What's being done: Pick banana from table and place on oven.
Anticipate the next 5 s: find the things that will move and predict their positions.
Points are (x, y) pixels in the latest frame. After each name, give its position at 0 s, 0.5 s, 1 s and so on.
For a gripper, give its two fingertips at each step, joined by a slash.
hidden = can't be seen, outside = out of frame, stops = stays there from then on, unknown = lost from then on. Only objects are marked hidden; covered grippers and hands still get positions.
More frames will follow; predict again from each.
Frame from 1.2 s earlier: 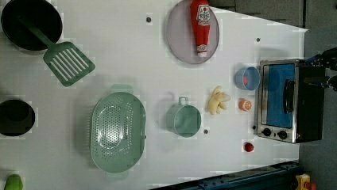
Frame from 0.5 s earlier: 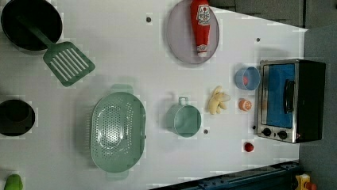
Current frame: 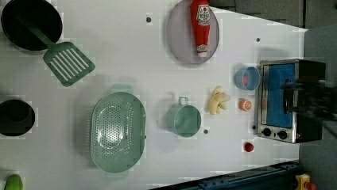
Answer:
peeled plush banana: (217, 100) (217, 100) (217, 102) (216, 99) (222, 97) (243, 97) hidden hidden (325, 109) (324, 108) (320, 110)
robot gripper: (277, 87)/(288, 109) (236, 91)/(248, 109) (213, 98)/(226, 112) (206, 97)/(218, 108) (214, 96)/(223, 104) (236, 97)/(246, 104) outside outside (320, 107)/(330, 113) (315, 104)/(327, 111) (316, 93)/(327, 105)

